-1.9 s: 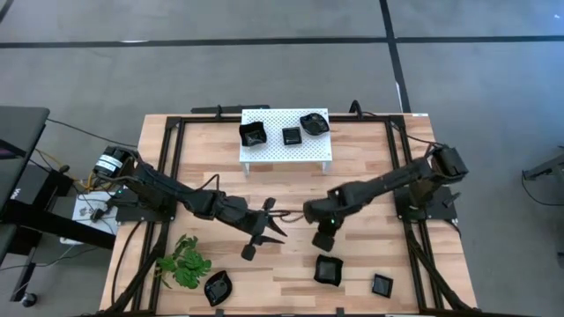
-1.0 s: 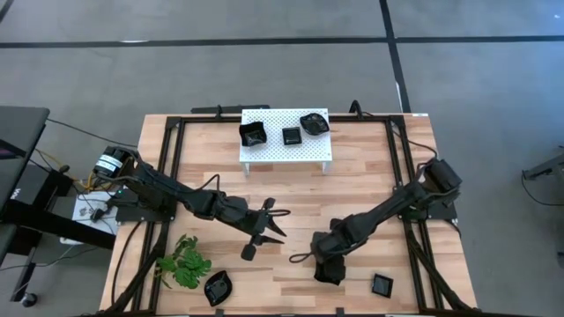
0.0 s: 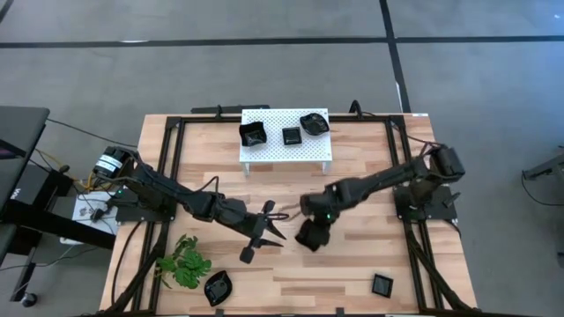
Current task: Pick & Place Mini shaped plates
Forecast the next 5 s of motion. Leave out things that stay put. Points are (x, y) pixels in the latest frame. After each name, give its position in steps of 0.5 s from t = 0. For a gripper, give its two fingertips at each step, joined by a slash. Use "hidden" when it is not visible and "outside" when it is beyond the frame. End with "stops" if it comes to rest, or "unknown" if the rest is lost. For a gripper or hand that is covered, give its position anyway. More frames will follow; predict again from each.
black wavy square dish: (311, 236) (302, 219) (300, 219) (296, 224) (294, 226) (292, 228) (284, 208) (271, 174) (257, 140) (252, 129) (253, 133)
robot's left gripper: (286, 240)/(283, 247) (290, 229)/(287, 239) (293, 227)/(290, 234) (292, 229)/(291, 233) (291, 231)/(291, 231) (290, 236)/(290, 236) (286, 237)/(286, 238) (269, 158)/(269, 158) (260, 138)/(260, 138) (257, 142)/(257, 142) (256, 140)/(258, 144)
robot's right gripper: (317, 230)/(317, 230) (309, 213)/(309, 213) (304, 213)/(304, 213) (303, 219)/(303, 219) (302, 219)/(303, 218) (296, 212)/(298, 208) (317, 206)/(317, 199) (320, 214)/(319, 207) (318, 203)/(317, 197) stops

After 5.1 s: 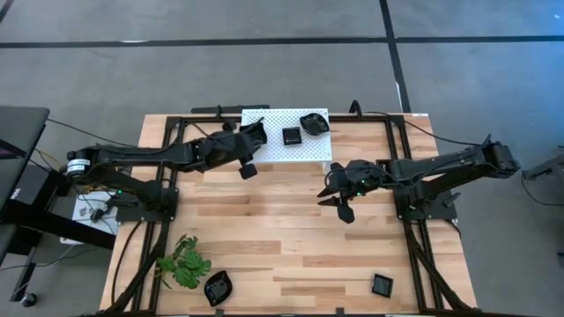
black leaf-shaped dish: (218, 288) (218, 288) (218, 288) (219, 287) (221, 284) (221, 284) (221, 284) (221, 285) (253, 258) (277, 203) (279, 188)
robot's left gripper: (258, 140)/(260, 146) (271, 200)/(271, 208) (251, 242)/(251, 249) (226, 268)/(227, 274) (224, 271)/(224, 277) (230, 264)/(231, 270) (224, 264)/(225, 270) (223, 271)/(223, 271) (251, 246)/(251, 246) (271, 190)/(271, 190) (271, 176)/(271, 176)
robot's right gripper: (318, 204)/(317, 197) (316, 201)/(315, 195) (311, 197)/(310, 191) (311, 197)/(310, 191) (312, 202)/(311, 196) (311, 202)/(311, 196) (312, 202)/(311, 196) (312, 202)/(311, 196) (307, 200)/(306, 194) (304, 202)/(302, 195) (294, 221)/(291, 215)

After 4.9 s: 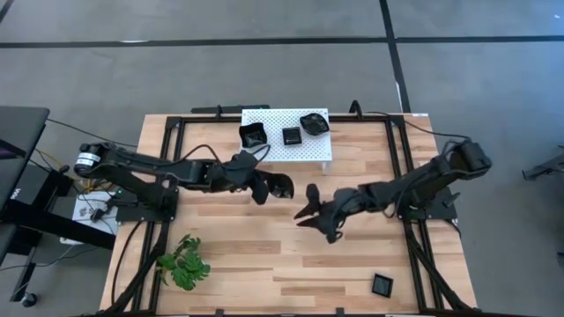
black leaf-shaped dish: (279, 186) (277, 195) (276, 199) (275, 204) (274, 208) stops
robot's left gripper: (271, 175)/(271, 176) (268, 183)/(268, 183) (268, 193)/(268, 193) (268, 191)/(268, 191) (267, 196)/(267, 196) stops
robot's right gripper: (298, 225)/(295, 219) (287, 213)/(286, 209) (287, 209)/(286, 207) (289, 216)/(288, 214) (289, 215)/(288, 213) (292, 218)/(290, 217) (287, 220)/(285, 218) (281, 218)/(279, 217) (283, 218)/(281, 217) (286, 219)/(284, 218) (283, 216)/(281, 215)

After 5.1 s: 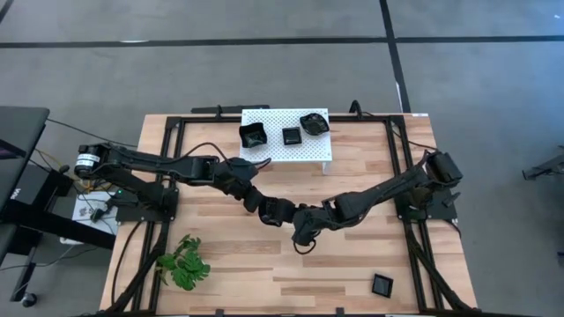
black leaf-shaped dish: (271, 210) (269, 210) (286, 182) (304, 154) (322, 126) (320, 123) stops
robot's left gripper: (264, 199)/(264, 199) (264, 198)/(264, 199) (265, 192)/(267, 195) (270, 190)/(272, 194) stops
robot's right gripper: (282, 214)/(280, 214) (280, 217)/(279, 216) (286, 220)/(286, 220) (309, 200)/(309, 200) (322, 139)/(322, 139) (314, 127)/(314, 127) stops

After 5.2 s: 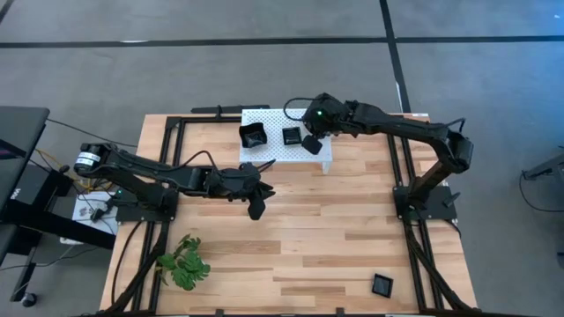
small black square dish: (382, 285) (382, 285) (382, 285) (382, 285) (382, 285) (382, 285) (382, 285) (370, 276) (340, 236) (310, 170) (300, 130)
robot's left gripper: (273, 189)/(275, 193) (273, 189)/(275, 193) (278, 187)/(279, 192) (282, 181)/(283, 186) (282, 174)/(284, 179) (283, 178)/(285, 183) (283, 178)/(285, 183) (284, 177)/(285, 182) (284, 177)/(285, 182) (284, 177)/(285, 182) (280, 174)/(281, 179)
robot's right gripper: (308, 127)/(308, 127) (325, 164)/(325, 164) (363, 222)/(363, 220) (384, 257)/(384, 252) (387, 270)/(388, 265) (382, 275)/(383, 270) (386, 283)/(387, 278) (383, 278)/(383, 278) (343, 244)/(343, 244) (315, 169)/(315, 169) (305, 131)/(305, 131)

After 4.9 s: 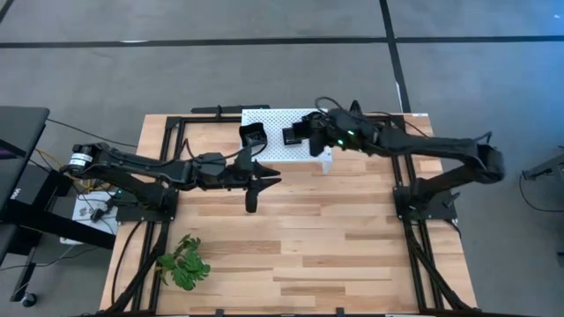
robot's left gripper: (280, 174)/(281, 179) (280, 176)/(281, 182) (280, 184)/(280, 189) (280, 185)/(280, 191) (280, 185)/(280, 191) (275, 181)/(276, 187) (228, 174)/(228, 180) (213, 182)/(212, 188) (212, 184)/(211, 190) (217, 187)/(216, 193) (221, 190)/(221, 195)
robot's right gripper: (308, 132)/(308, 131) (294, 133)/(294, 133) (298, 132)/(298, 132) (299, 133)/(299, 133) (299, 134)/(302, 133) (313, 138)/(315, 134) (349, 172)/(349, 167) (354, 193)/(353, 188) (355, 199)/(354, 194) stops

